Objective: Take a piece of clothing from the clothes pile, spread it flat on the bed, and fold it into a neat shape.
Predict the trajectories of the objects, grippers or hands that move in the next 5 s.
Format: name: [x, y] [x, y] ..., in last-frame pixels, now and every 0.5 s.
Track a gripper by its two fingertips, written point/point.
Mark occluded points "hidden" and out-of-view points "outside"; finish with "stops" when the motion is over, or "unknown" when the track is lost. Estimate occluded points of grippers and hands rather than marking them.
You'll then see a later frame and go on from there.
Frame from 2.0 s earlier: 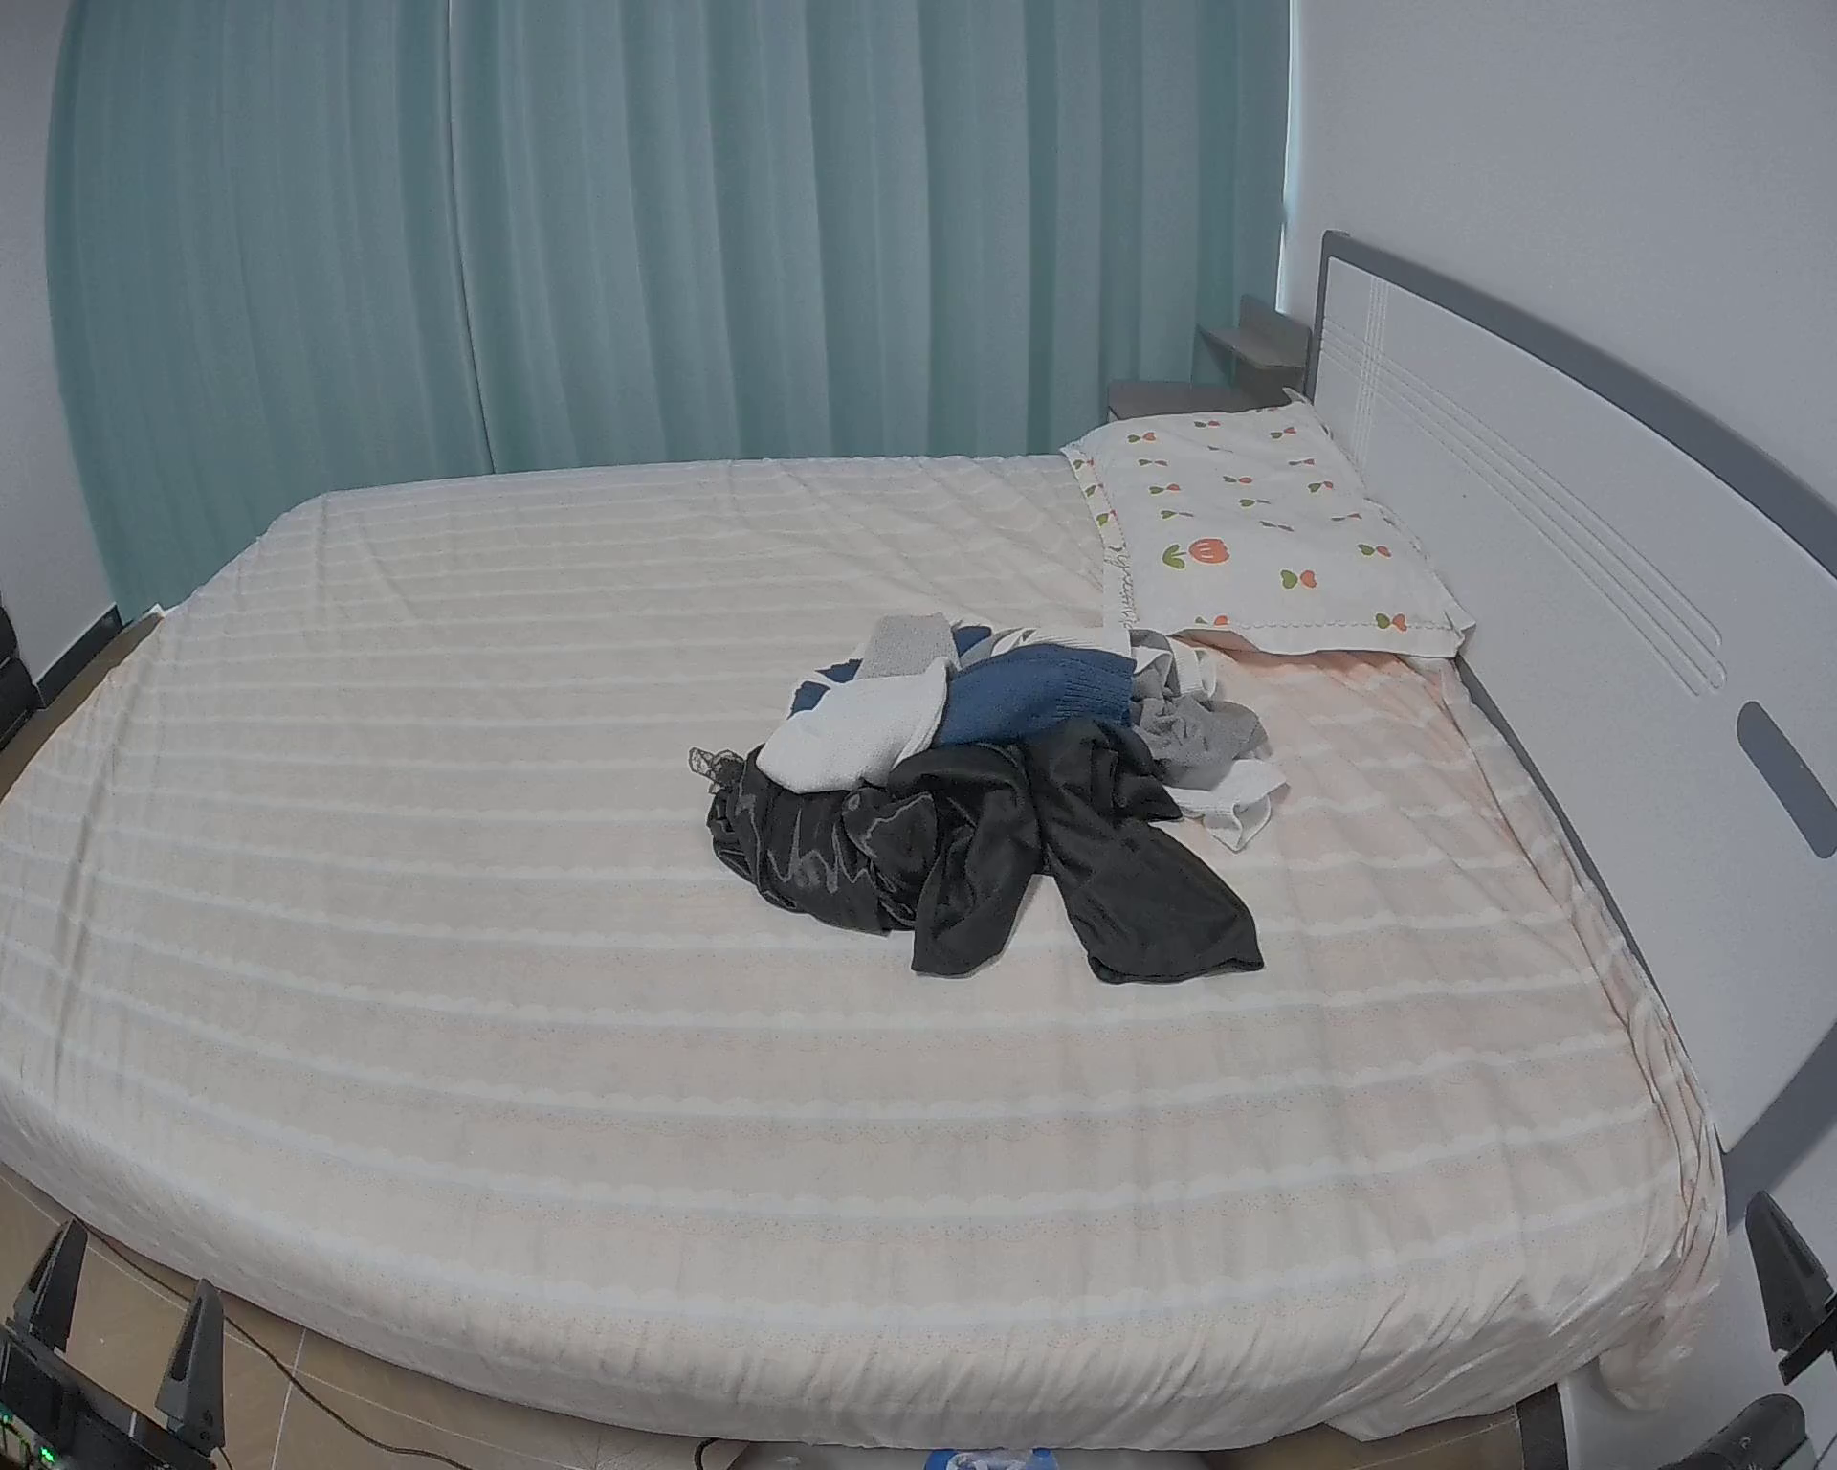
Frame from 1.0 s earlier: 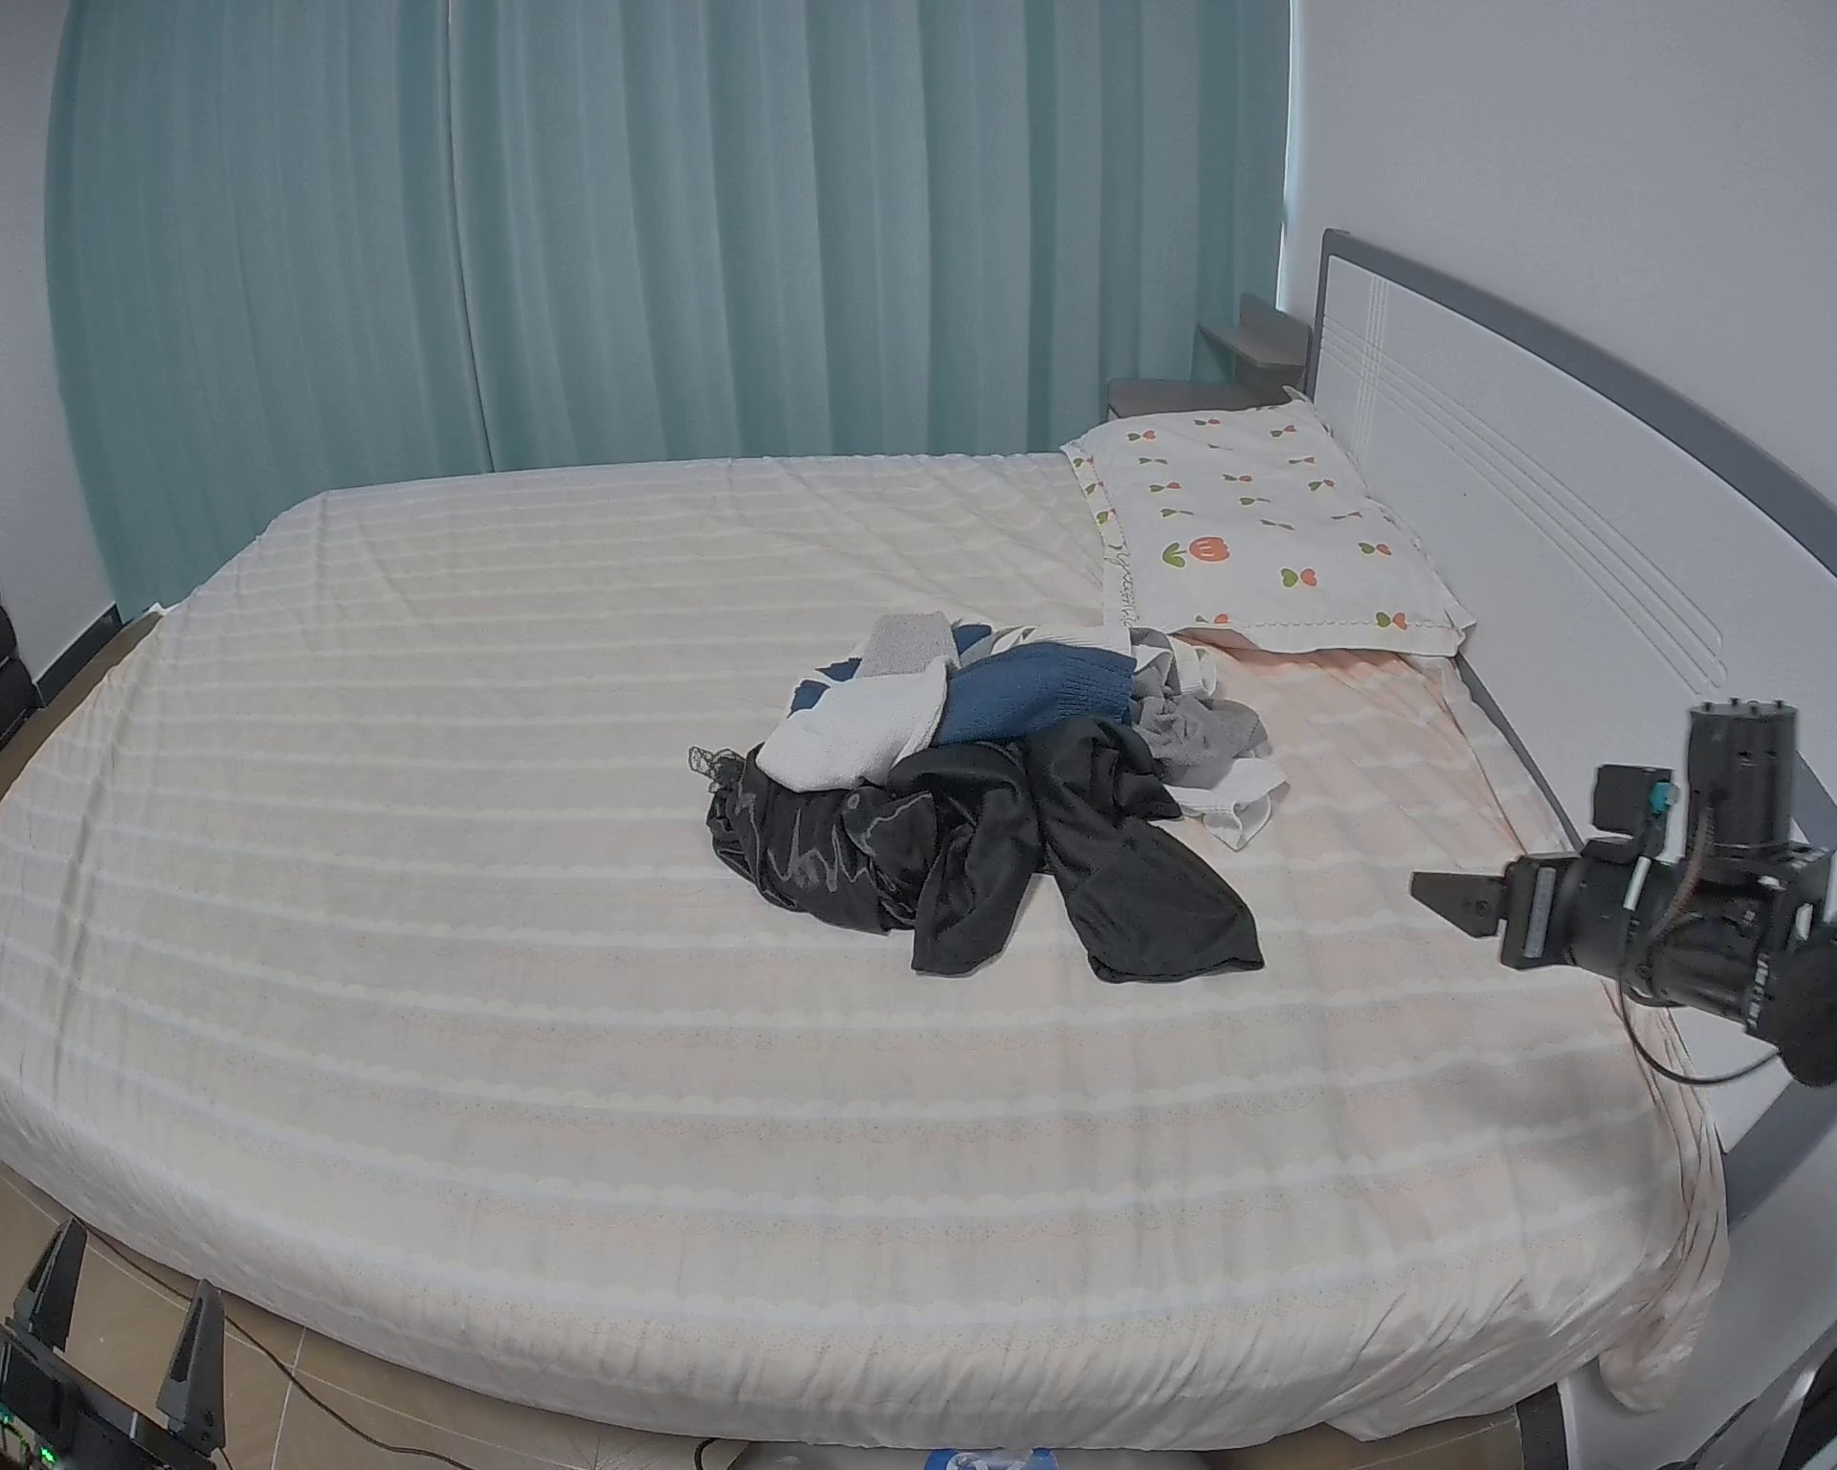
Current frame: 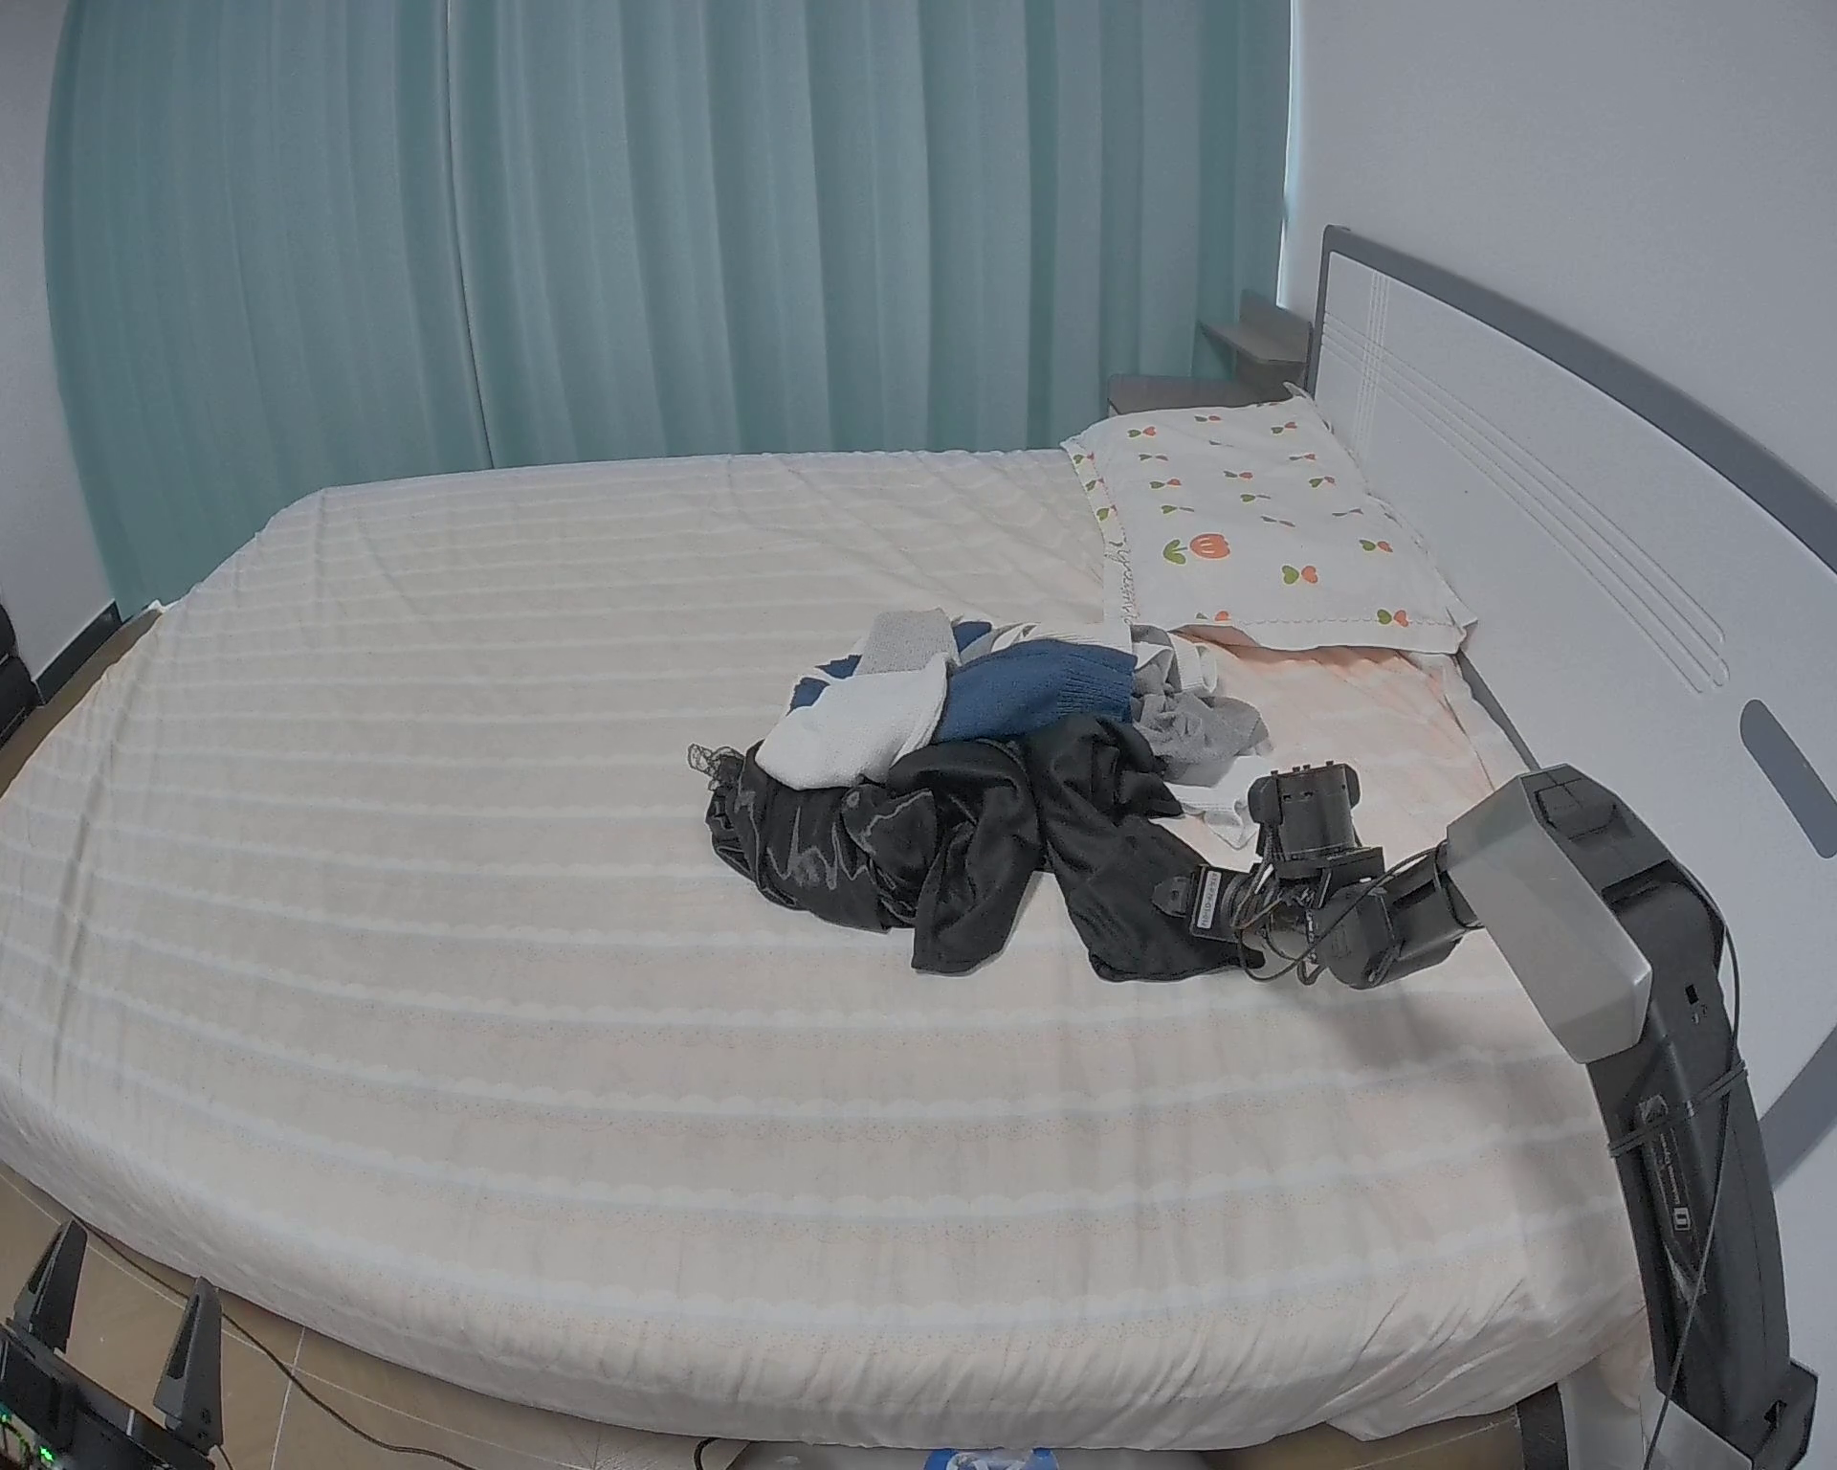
black T-shirt: [1065, 844] [1062, 848] [1059, 853] [1075, 877] [1087, 900] [1110, 933] [1122, 946] [1132, 958] [1133, 959] [1115, 934] [1096, 908]
robot's left gripper: [79, 1226]/[204, 1283] [80, 1226]/[205, 1284] [79, 1226]/[205, 1284] [34, 1181]/[142, 1233] [102, 1025]/[221, 1073] [411, 975]/[546, 965] [729, 924]/[856, 872] [882, 943]/[989, 888] [889, 952]/[991, 896] [932, 955]/[938, 952] [892, 844]/[899, 838]
robot's right gripper: [1165, 883]/[1265, 902] [1150, 903]/[1208, 915] [1177, 939]/[1183, 940] [1195, 957]/[1201, 959] [1226, 992]/[1232, 994] [1255, 1051]/[1261, 1054] [1278, 1080]/[1284, 1082] [1289, 1088]/[1294, 1090] [1290, 1091]/[1296, 1094] [1281, 1087]/[1286, 1089] [1274, 921]/[1279, 925]

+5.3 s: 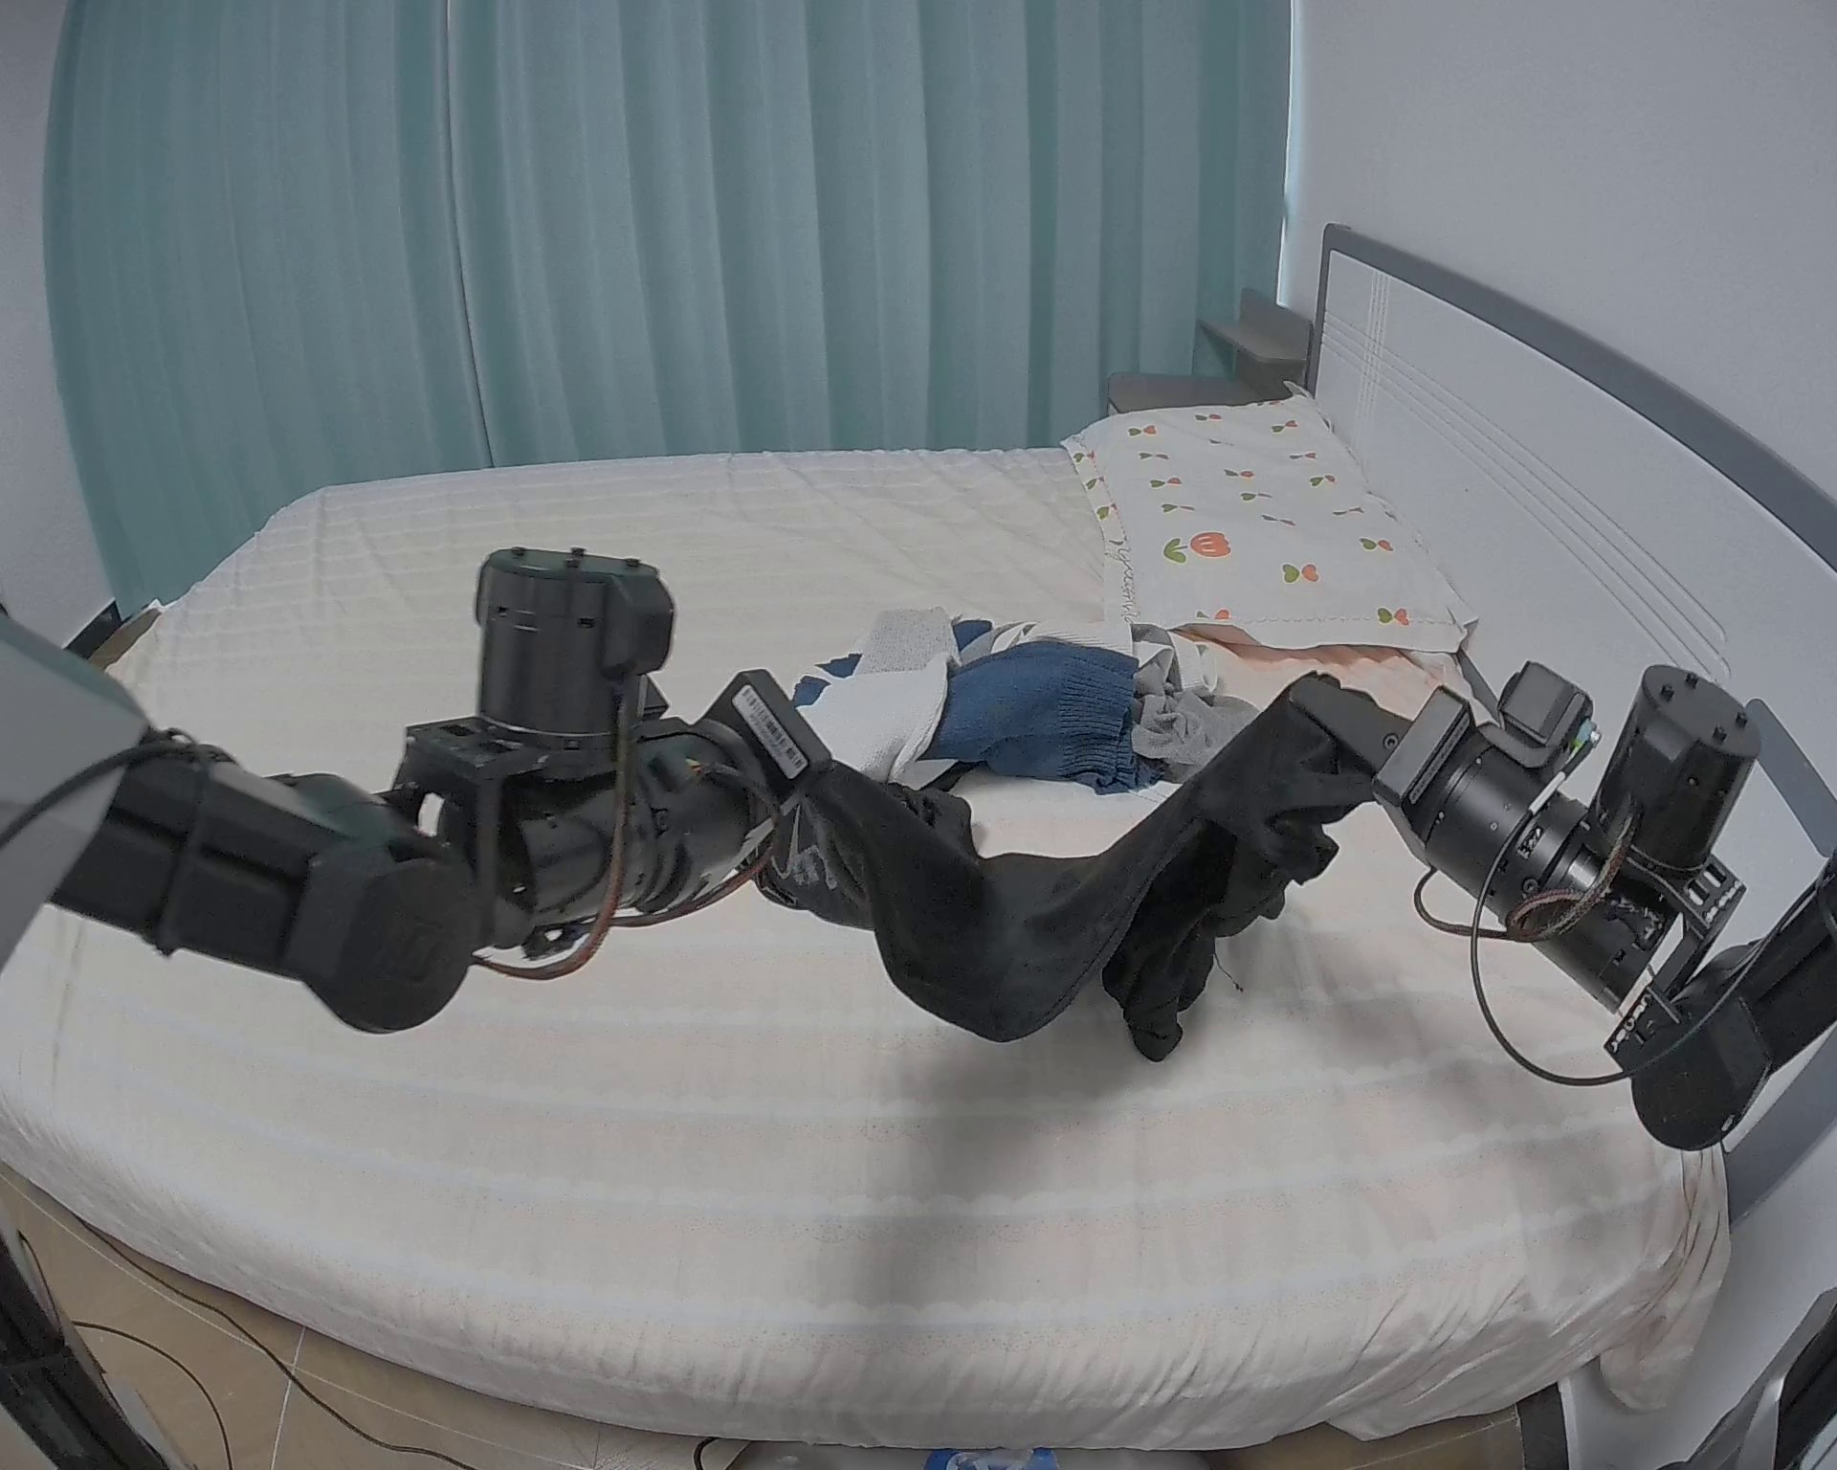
black T-shirt: [1085, 893] [1058, 931] [1036, 962] [1030, 962] [1022, 959] [1030, 936] [1025, 916] [1007, 904] [1014, 913] [1020, 921] [1023, 943]
robot's left gripper: [819, 769]/[826, 762] [796, 861]/[802, 852] [781, 907]/[786, 899] [756, 895]/[761, 886] [735, 872]/[740, 863] [701, 832]/[706, 822] [664, 791]/[668, 781] [632, 752]/[636, 741] [617, 738]/[621, 728] [613, 750]/[616, 739] [605, 809]/[609, 799]
robot's right gripper: [1308, 680]/[1311, 685] [1265, 769]/[1268, 773] [1261, 804]/[1265, 808] [1266, 796]/[1270, 800] [1257, 781]/[1261, 785] [1242, 736]/[1247, 741] [1228, 682]/[1234, 687] [1233, 640]/[1239, 645] [1231, 635]/[1236, 640] [1236, 638]/[1241, 643] [1271, 704]/[1276, 709]

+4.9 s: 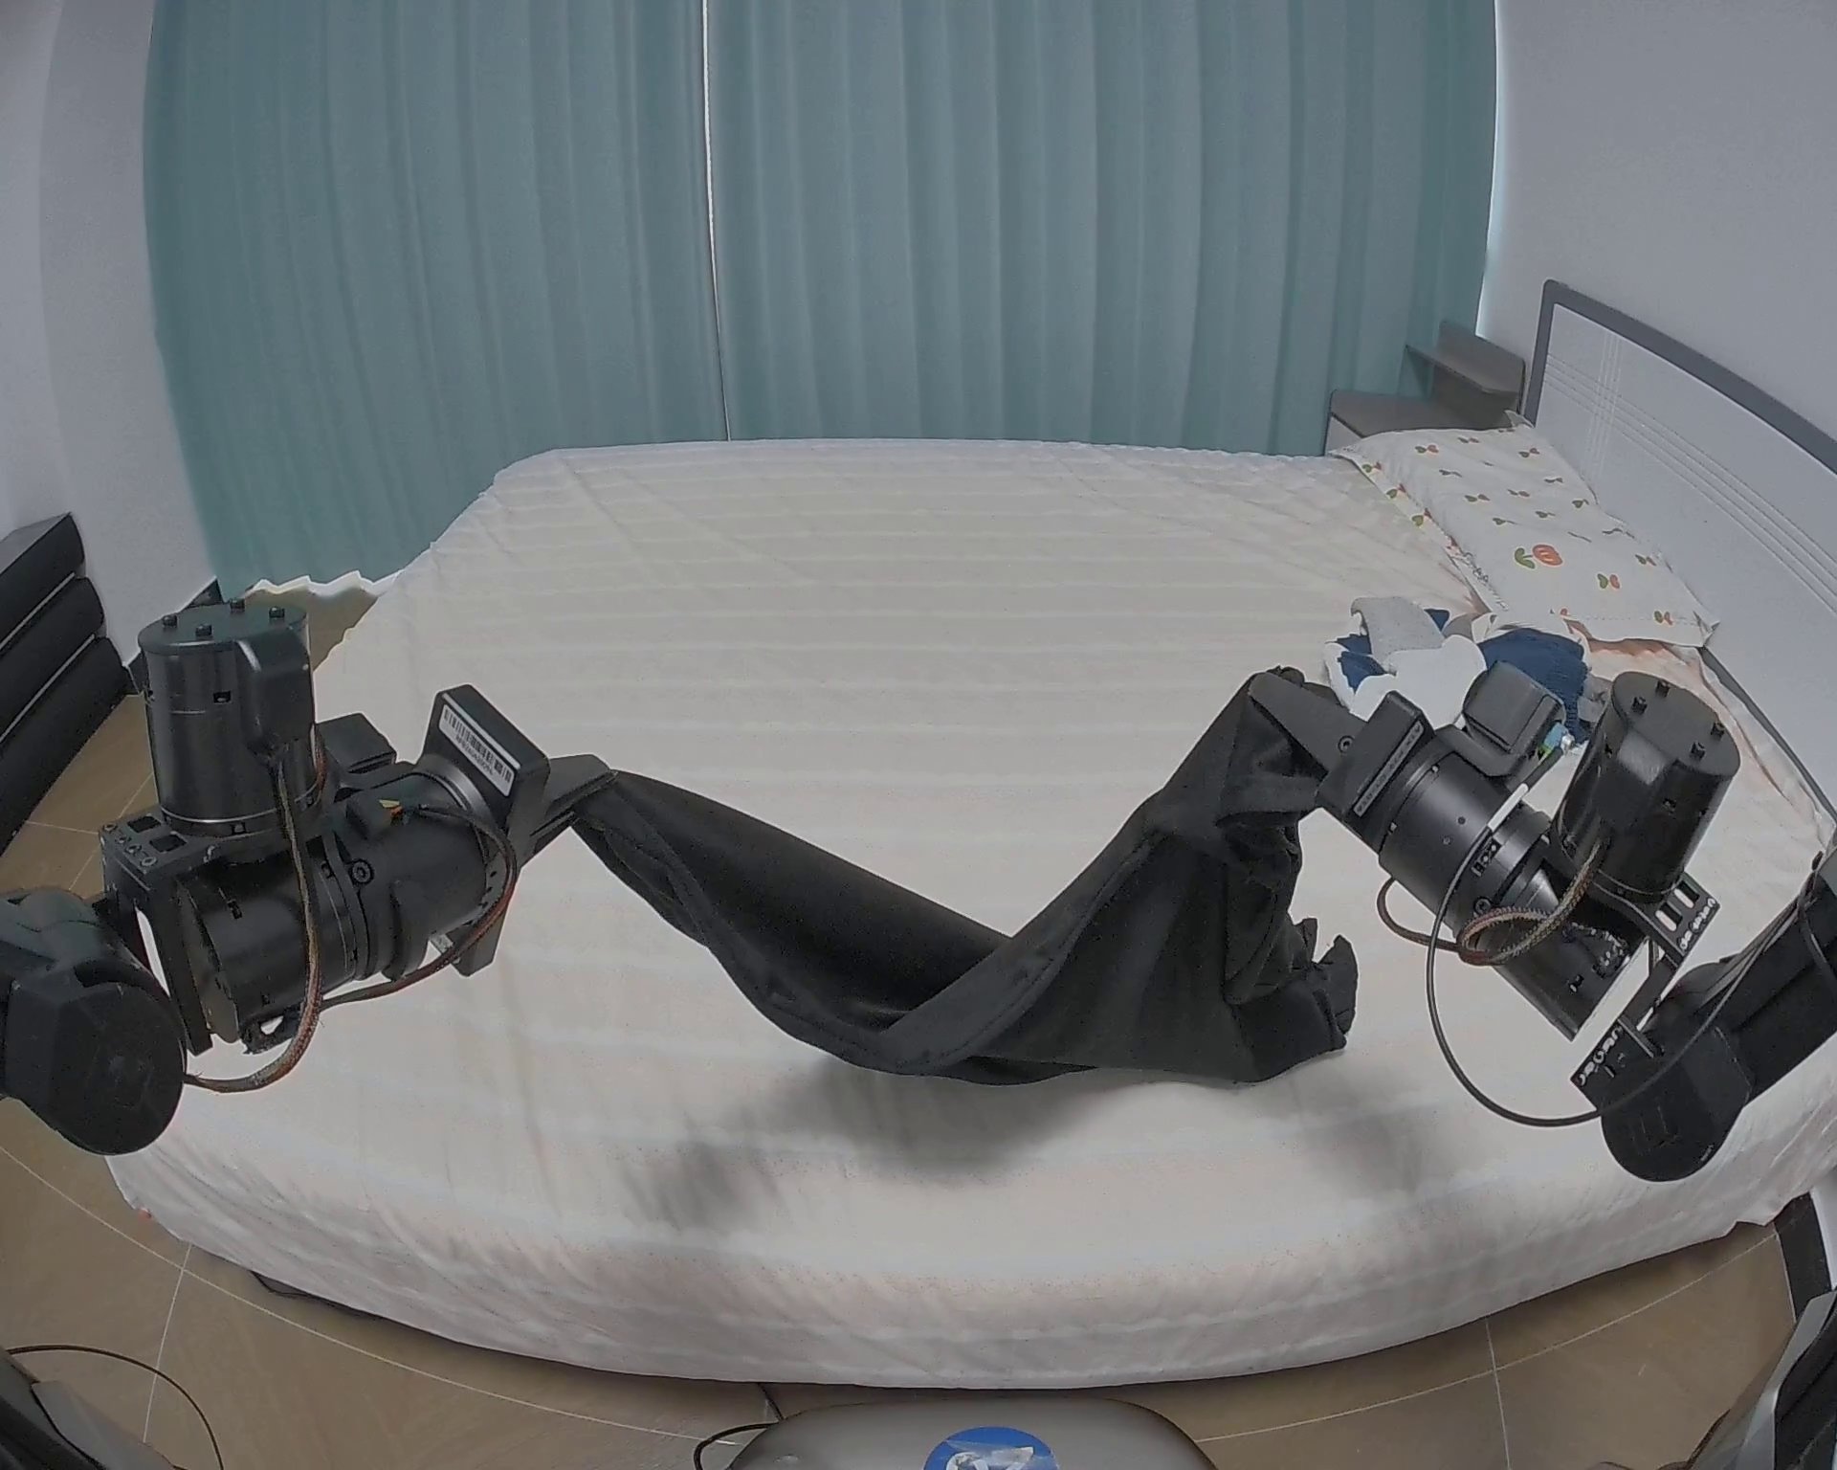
black T-shirt: [1025, 927] [991, 964] [999, 930] [1084, 889] [1105, 900] [1098, 962] [1093, 1004] [1090, 1038] [1086, 1073] stops
robot's left gripper: [604, 784]/[608, 774] [557, 844]/[561, 833] [452, 574]/[455, 560] [545, 557]/[550, 544] [638, 609]/[643, 599] [687, 636]/[692, 627] [734, 678]/[739, 671] [699, 771]/[760, 667] [682, 807]/[753, 715] [671, 899]/[751, 807] [650, 1065]/[740, 972]
robot's right gripper: [1269, 675]/[1274, 680] [1292, 721]/[1297, 726] [1516, 289]/[1516, 300] [1462, 214]/[1465, 225] [1364, 335]/[1368, 342] [1327, 422]/[1332, 428] [1321, 529]/[1326, 534] [1242, 613]/[1321, 674] [1270, 715]/[1351, 766] [1276, 792]/[1359, 837] [1302, 844]/[1386, 890]

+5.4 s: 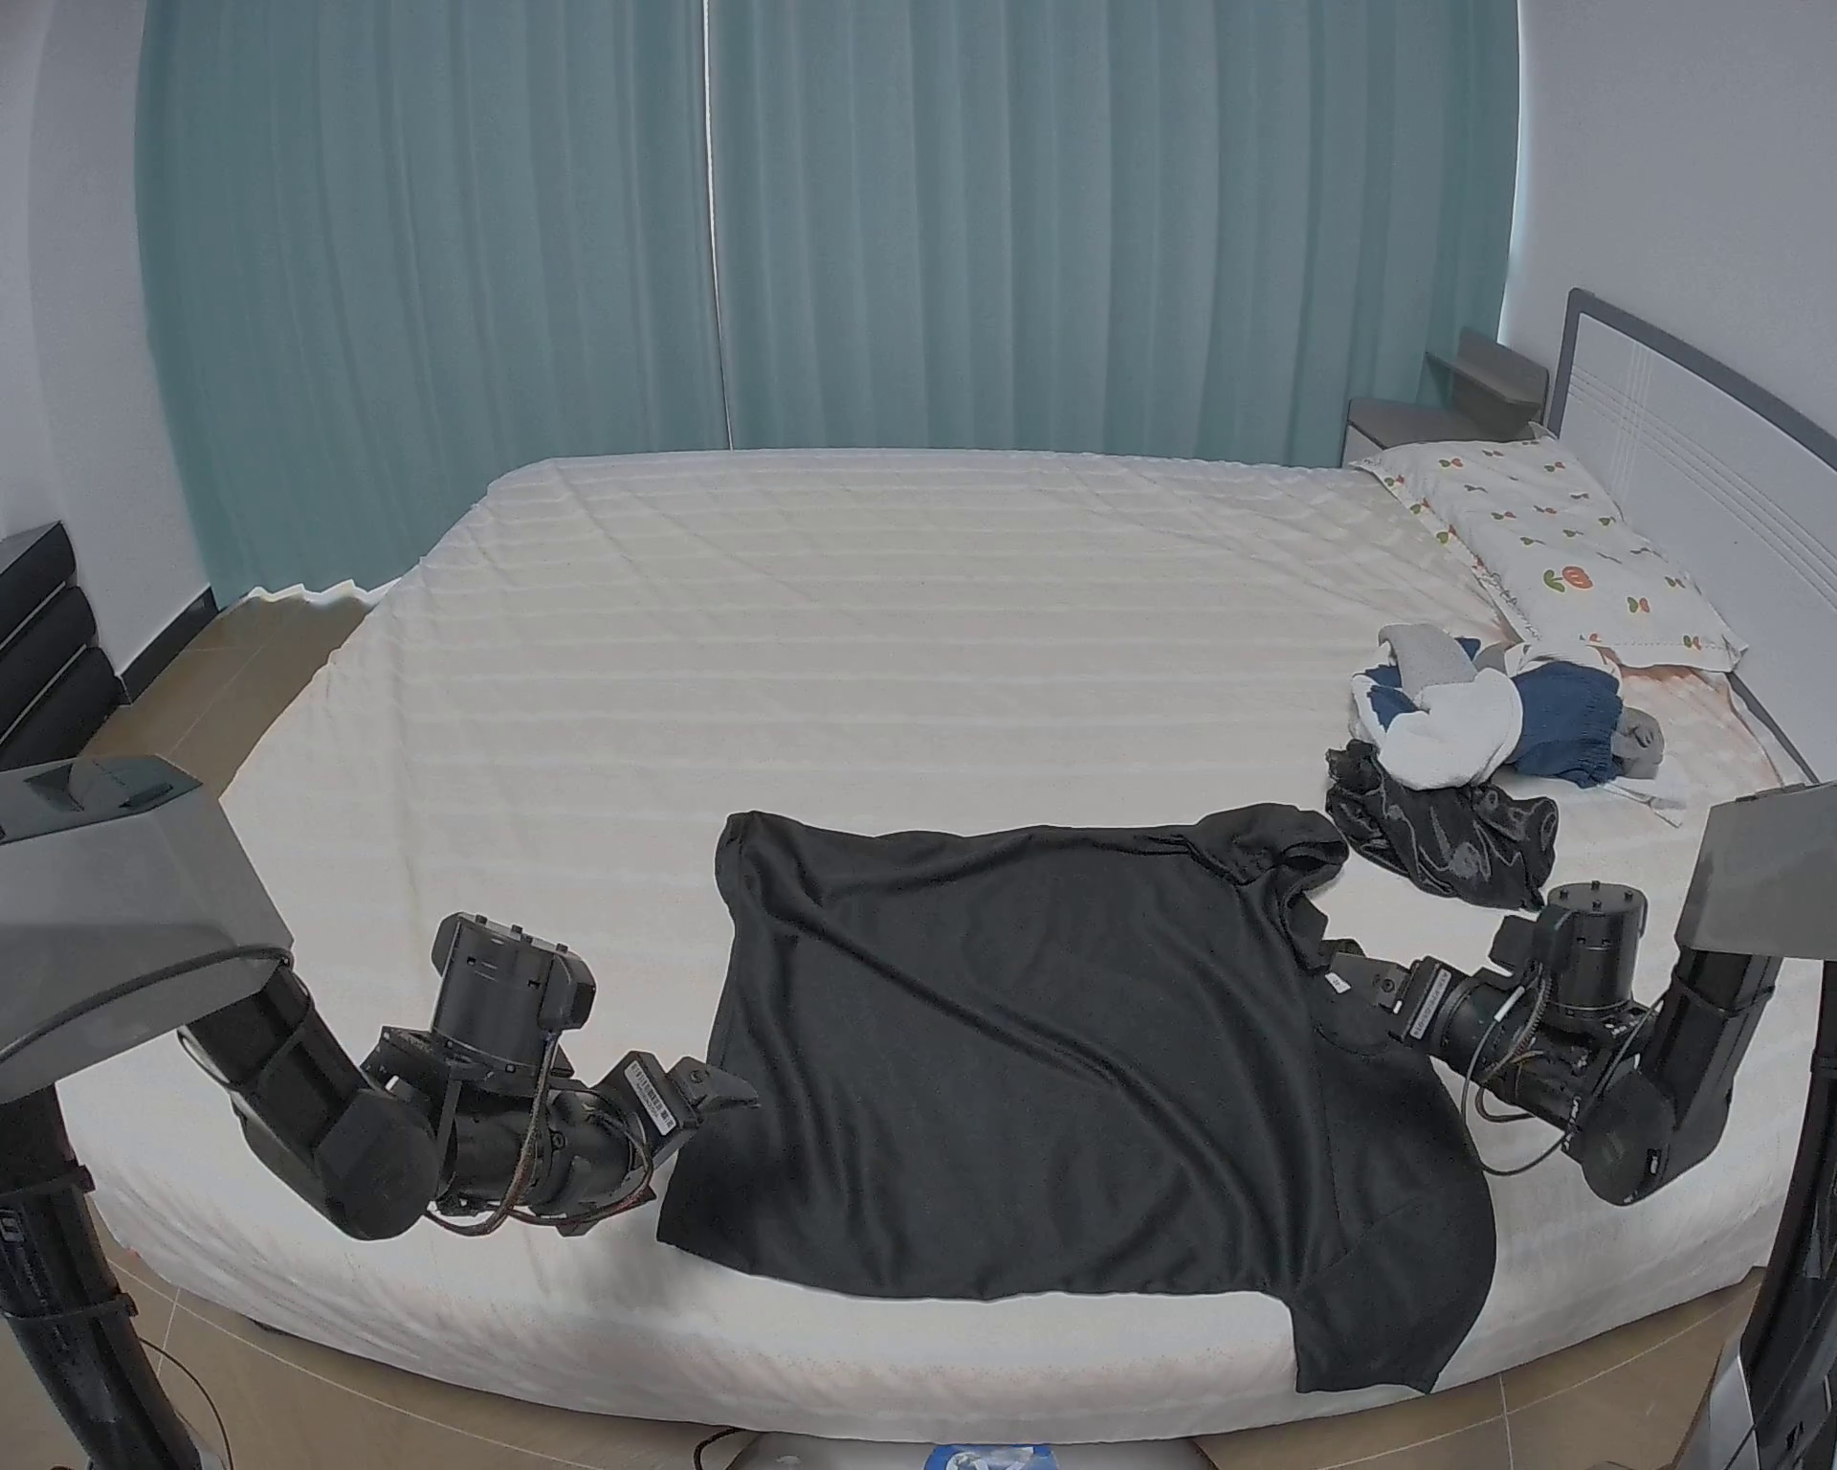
black T-shirt: [1085, 1071] [1085, 1011] [1085, 1006] [1085, 1005] [1073, 1009] [1048, 1024] [1042, 1028] [1043, 1035] [1045, 1043] [1047, 1052] [1047, 1067]
robot's left gripper: [653, 1186]/[753, 1096] [631, 1179]/[744, 1109] [662, 1143]/[772, 1076] [664, 1134]/[776, 1077] [668, 1165]/[675, 1162] [575, 1207]/[582, 1205] [578, 1207]/[586, 1204] [580, 1206]/[587, 1203] [585, 1212]/[592, 1209] [584, 1259]/[591, 1256] [531, 1269]/[650, 1230]
robot's right gripper: [1342, 951]/[1426, 992] [1374, 992]/[1457, 1031] [1369, 1007]/[1449, 1048] [1369, 1010]/[1449, 1051] [1384, 1020]/[1462, 1061] [1393, 1093]/[1472, 1124] [1354, 1116]/[1436, 1143] [1385, 1119]/[1466, 1145] [1422, 1154]/[1426, 1155] [1457, 1207]/[1462, 1207] [1427, 1181]/[1501, 1188]

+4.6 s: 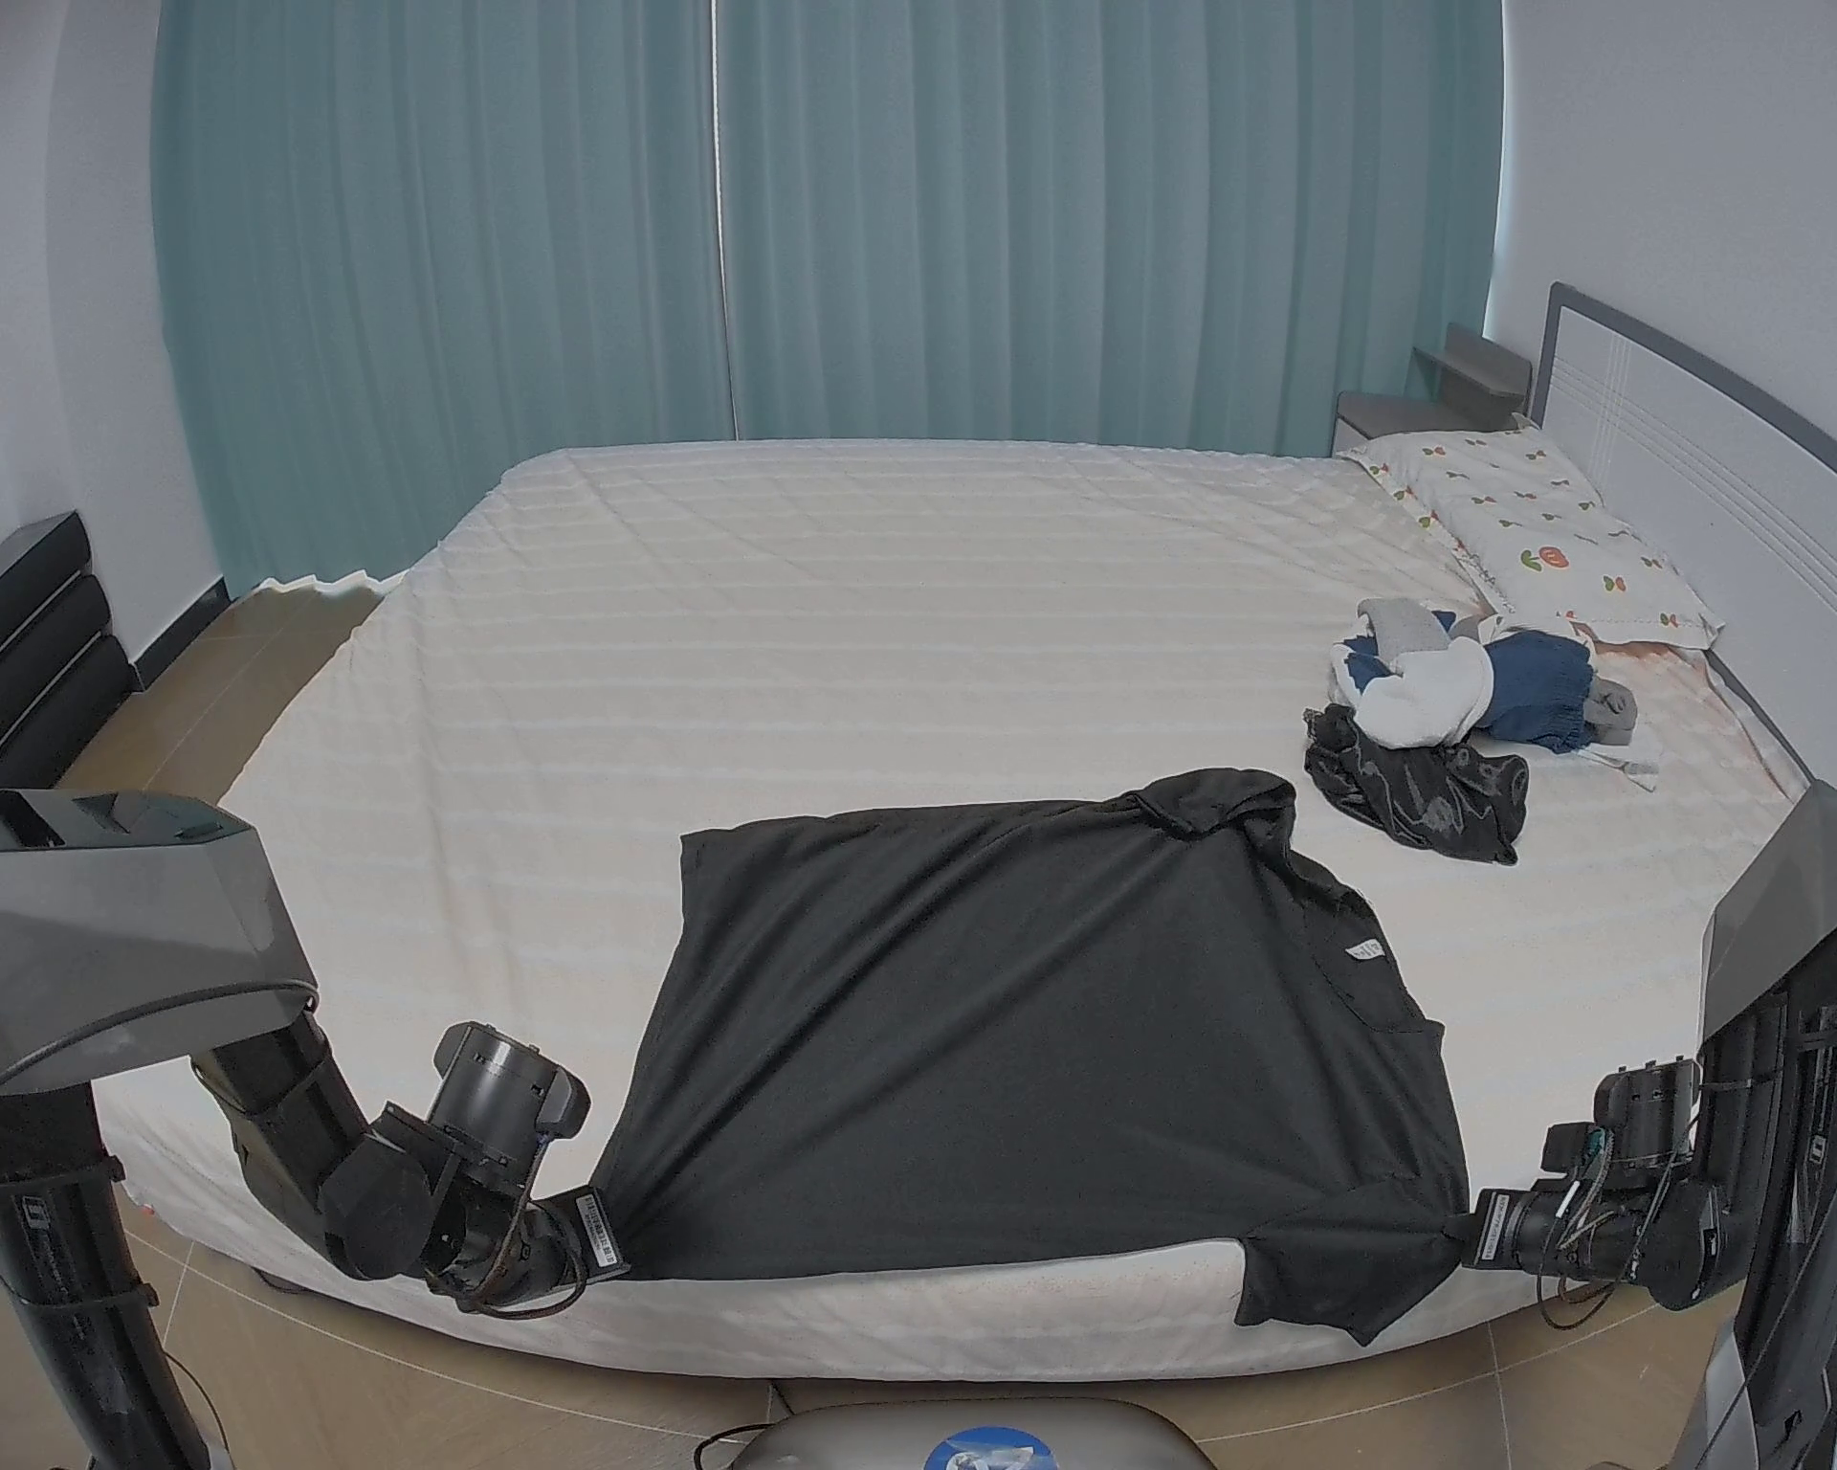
black T-shirt: [1048, 1054] [1046, 1070] [1045, 1087] [1046, 1127] [1048, 1148] [1048, 1148] [1048, 1148] [1037, 1140] stops
robot's left gripper: [583, 1264]/[591, 1261] [523, 1254]/[648, 1209] [554, 1123]/[657, 1041] [597, 1037]/[693, 951] [630, 920]/[715, 833] [639, 938]/[720, 865] [673, 914]/[700, 889] [632, 857]/[636, 853] [601, 849]/[620, 825] [577, 933]/[640, 844] [571, 926]/[633, 831]
robot's right gripper: [1455, 1218]/[1460, 1219] [1429, 1150]/[1514, 1164] [1428, 989]/[1503, 1027] [1369, 941]/[1443, 993] [1353, 950]/[1429, 1000] [1348, 961]/[1423, 1015] [1341, 965]/[1417, 1020] [1344, 921]/[1418, 979] [1311, 884]/[1385, 940] [1281, 876]/[1358, 933] [1228, 852]/[1307, 910]

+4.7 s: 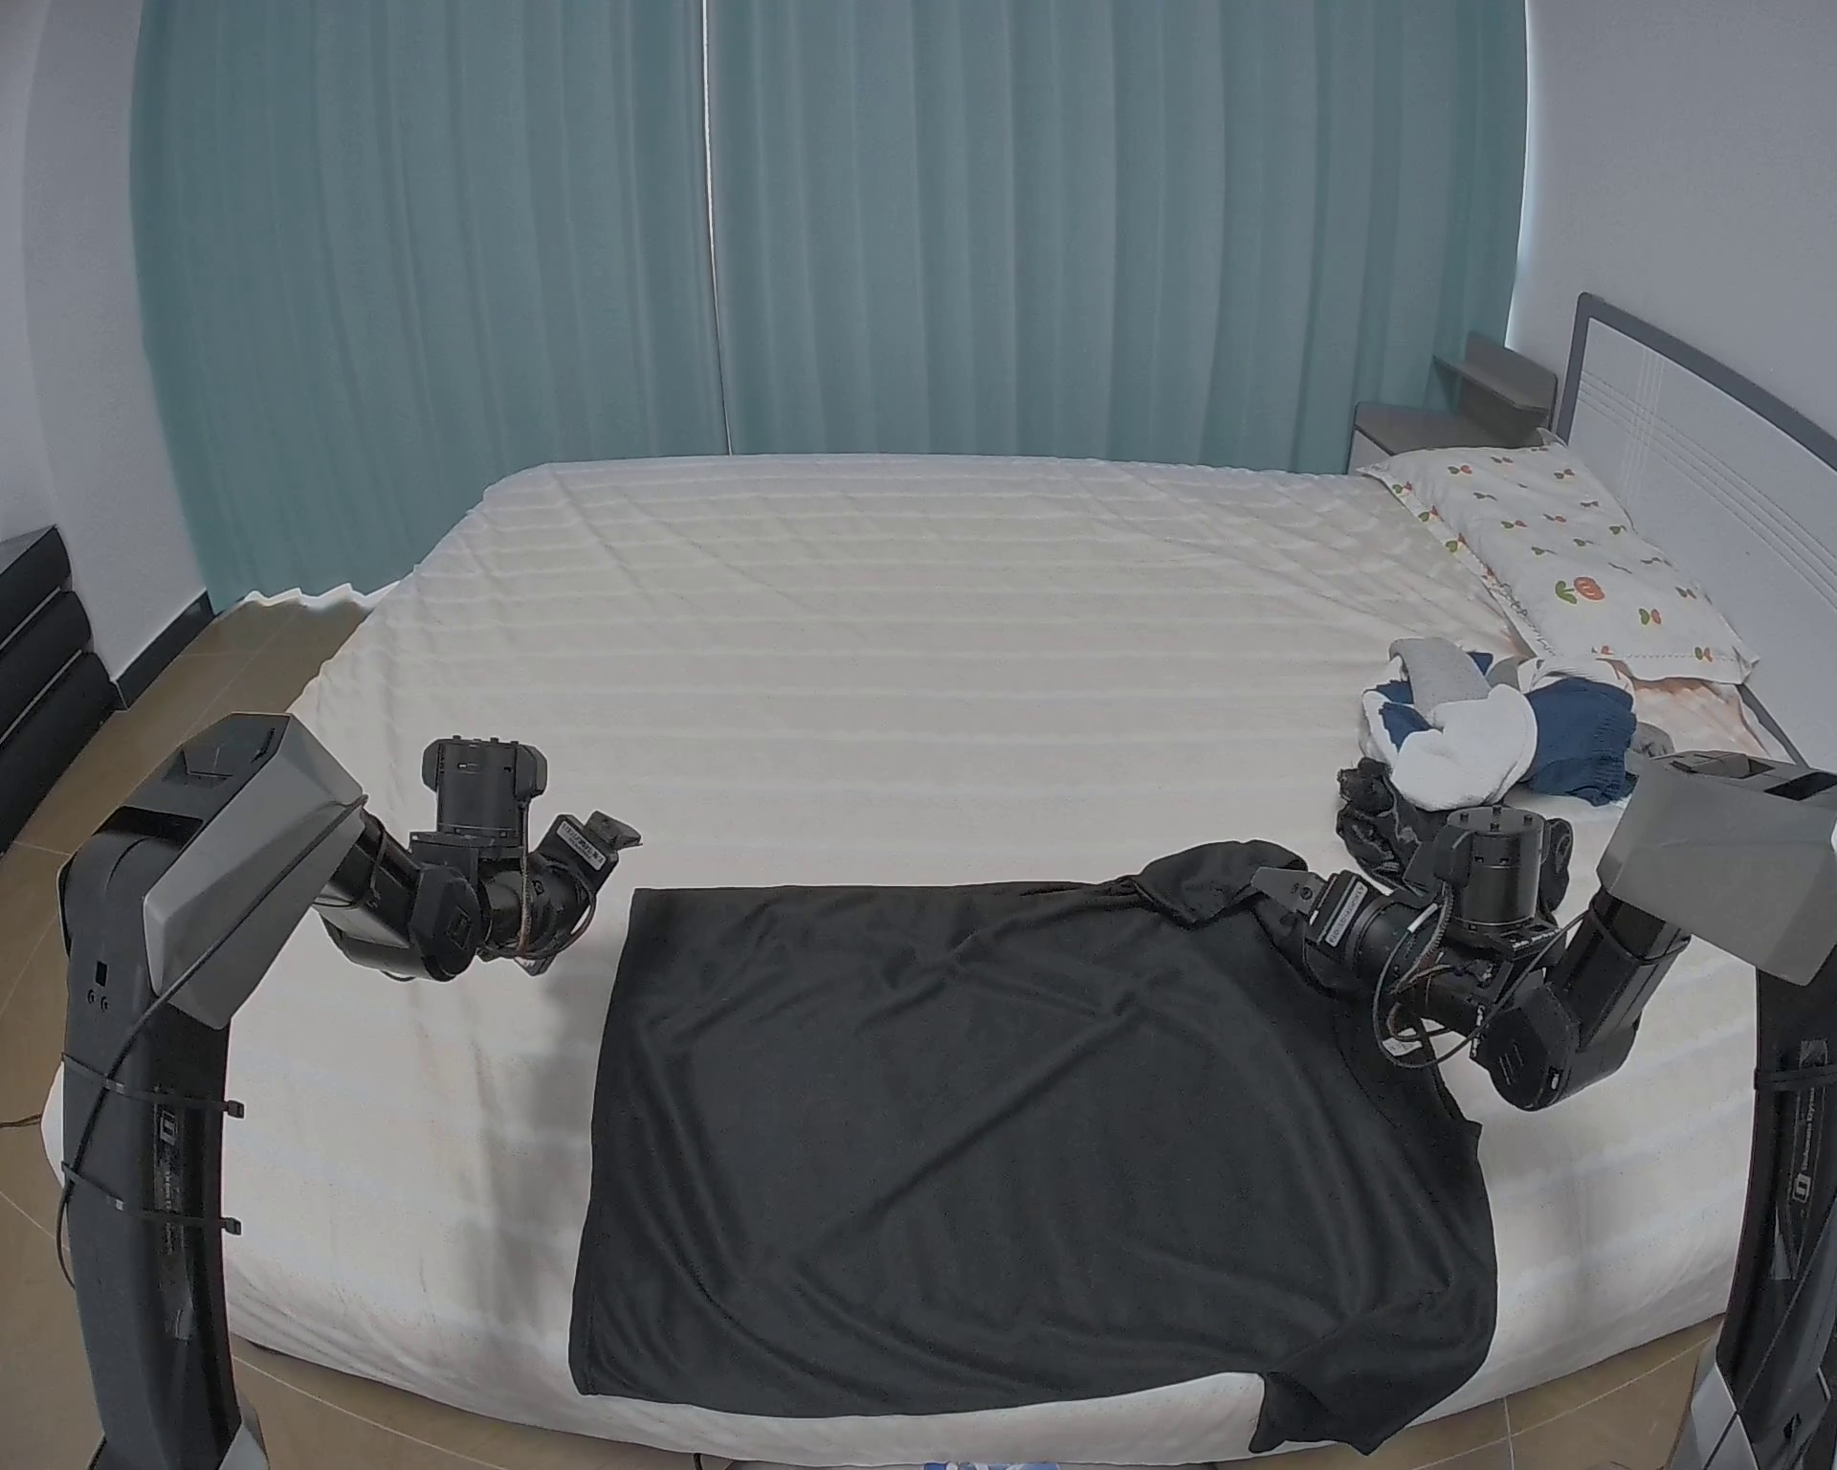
robot's left gripper: [574, 932]/[637, 839] [567, 946]/[629, 850] [565, 973]/[626, 875] [561, 980]/[622, 883] stops
robot's right gripper: [1264, 867]/[1342, 923] [1196, 853]/[1276, 913] [1164, 840]/[1244, 901] [1195, 813]/[1199, 816] [1184, 740]/[1188, 743] [1151, 717]/[1226, 767] [1157, 738]/[1236, 779] [1216, 754]/[1293, 798] [1237, 788]/[1310, 836] [1243, 819]/[1292, 853] [1296, 767]/[1300, 770]

